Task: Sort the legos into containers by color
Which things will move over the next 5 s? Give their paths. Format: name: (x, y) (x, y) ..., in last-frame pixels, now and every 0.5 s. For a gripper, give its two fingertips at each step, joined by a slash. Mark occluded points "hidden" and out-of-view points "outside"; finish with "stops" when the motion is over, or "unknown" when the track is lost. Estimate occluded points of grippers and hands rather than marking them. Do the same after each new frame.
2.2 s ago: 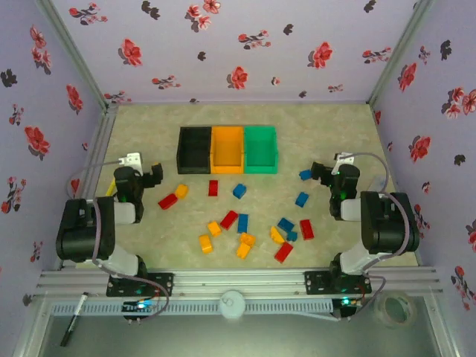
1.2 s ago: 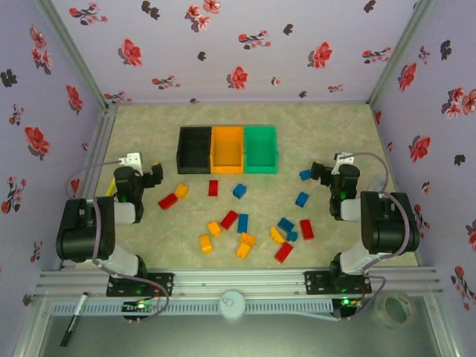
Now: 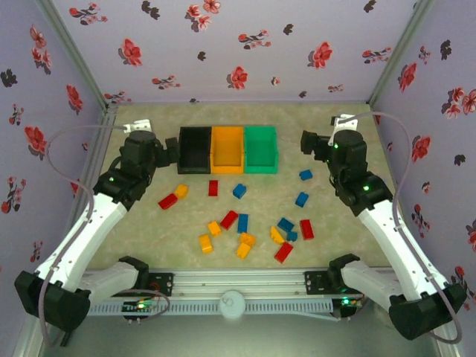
small yellow lego brick: (181, 191) (181, 191) (181, 191) (181, 192) (184, 183) (189, 166) (194, 150) (197, 148) stops
robot's left gripper: (138, 146)/(169, 141) (151, 176)/(179, 172) (170, 187)/(192, 188) (178, 187)/(192, 190) (181, 188)/(189, 189) (183, 156)/(191, 157) (185, 132)/(199, 133) (174, 148)/(191, 148) (163, 184)/(182, 184) (166, 189)/(185, 189) (167, 185)/(186, 185)
robot's right gripper: (311, 132)/(342, 135) (296, 153)/(323, 154) (293, 158)/(316, 158) (294, 160)/(315, 160) (296, 160)/(314, 160) (297, 162)/(314, 162) (299, 164)/(316, 164) (297, 166)/(314, 166) (287, 170)/(304, 168) (262, 174)/(279, 173) (240, 183)/(258, 186)

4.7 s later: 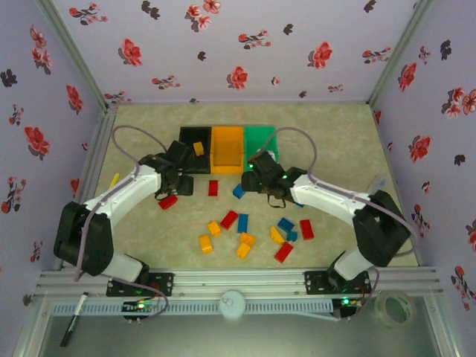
small blue lego brick: (239, 191) (239, 191) hidden hidden hidden hidden (225, 155) stops
robot's left gripper: (167, 188)/(186, 189) (166, 186)/(185, 186) (167, 187)/(187, 187) (167, 186)/(186, 186) (166, 185)/(186, 185) (166, 185)/(186, 185) (162, 188)/(182, 187) (164, 195)/(184, 193) (156, 203)/(179, 198) (157, 208)/(180, 202) (151, 207)/(172, 199)
robot's right gripper: (248, 181)/(266, 181) (237, 180)/(254, 184) (232, 184)/(244, 187) (236, 186)/(243, 188) (231, 160)/(238, 161) (225, 136)/(234, 137) (226, 140)/(243, 139) (238, 143)/(256, 141) (243, 153)/(260, 151) (244, 159)/(262, 156) (245, 159)/(263, 157)

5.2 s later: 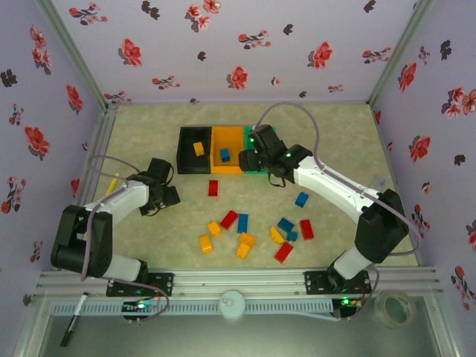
robot's left gripper: (150, 207)/(171, 199) (156, 205)/(170, 200) (163, 194)/(170, 192) (167, 188)/(173, 187) (203, 154)/(210, 154) (244, 140)/(250, 141) (252, 135)/(265, 137) (235, 146)/(250, 148) (208, 170)/(225, 171) (210, 172)/(226, 172) (206, 175)/(223, 176)
robot's right gripper: (245, 159)/(264, 157) (246, 159)/(264, 157) (246, 161)/(264, 159) (249, 160)/(266, 158) (265, 158)/(283, 158) (283, 164)/(301, 165) (290, 167)/(307, 168) (296, 168)/(315, 172) (301, 175)/(319, 181) (305, 172)/(323, 182) (305, 173)/(323, 184)

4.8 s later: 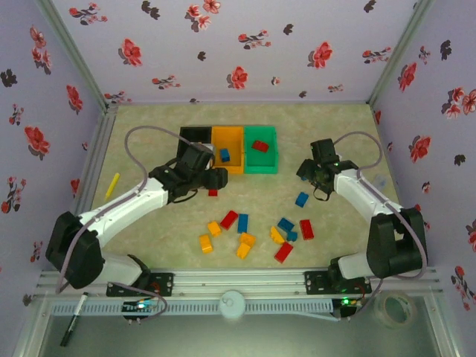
small blue lego brick: (306, 175) (306, 175) hidden (304, 175) (304, 175) (303, 171) hidden hidden (222, 144) (222, 148) (222, 150)
robot's left gripper: (207, 175)/(224, 176) (205, 176)/(221, 177) (205, 176)/(221, 177) (204, 177)/(221, 177) (204, 178)/(221, 179) (203, 178)/(219, 179) (191, 178)/(208, 179) (181, 186)/(199, 185) (180, 187)/(198, 186) (183, 215)/(201, 213) (193, 242)/(210, 239)
robot's right gripper: (305, 172)/(323, 183) (304, 174)/(322, 184) (300, 172)/(315, 181) (297, 166)/(310, 174) (298, 169)/(308, 175) (301, 171)/(308, 173) (283, 140)/(290, 141) (245, 136)/(252, 136) (220, 128)/(233, 128) (230, 139)/(245, 138) (235, 141)/(250, 140)

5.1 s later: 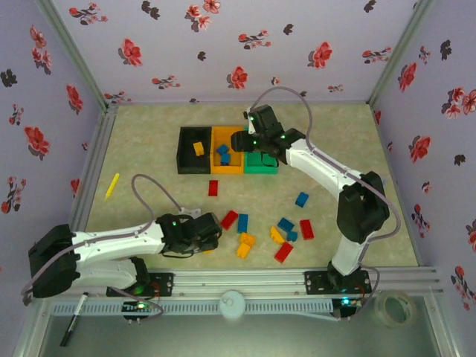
chunky yellow lego brick: (205, 243) hidden hidden hidden hidden hidden (190, 156) hidden (190, 157) stops
robot's left gripper: (195, 243)/(212, 240) (198, 245)/(213, 242) (198, 246)/(209, 244) (190, 235)/(198, 234) (175, 171)/(183, 169) (182, 136)/(189, 136) (179, 137)/(195, 137) (177, 158)/(194, 157) (181, 169)/(199, 168) stops
robot's right gripper: (235, 142)/(249, 140) (236, 142)/(250, 140) (239, 144)/(253, 142) (243, 145)/(257, 144) (251, 152)/(265, 151) (256, 161)/(271, 159) (258, 165)/(272, 163) (266, 177)/(281, 176) (279, 177)/(295, 180) (294, 189)/(311, 195) (295, 192)/(307, 197)

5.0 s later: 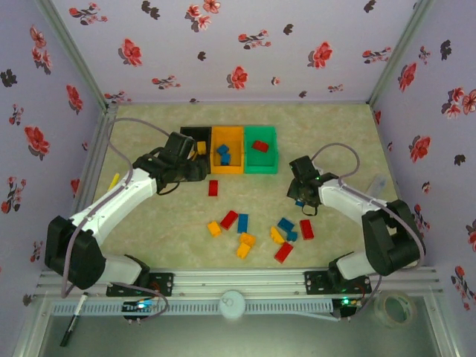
small blue lego brick: (302, 199) (300, 199) (296, 195) hidden (229, 144) stops
robot's left gripper: (184, 170)/(201, 169) (184, 170)/(201, 169) (185, 171)/(202, 170) (184, 173)/(202, 172) (178, 173)/(196, 173) (177, 175)/(195, 174) (186, 182)/(203, 182) (198, 186)/(214, 186) (204, 189)/(219, 188) (207, 189)/(218, 188) (211, 188)/(219, 188)
robot's right gripper: (295, 192)/(308, 197) (296, 193)/(305, 196) (294, 190)/(301, 192) (266, 156)/(273, 157) (229, 134)/(238, 135) (228, 141)/(243, 141) (243, 146)/(259, 146) (251, 150)/(268, 149) (254, 155)/(271, 153) stops

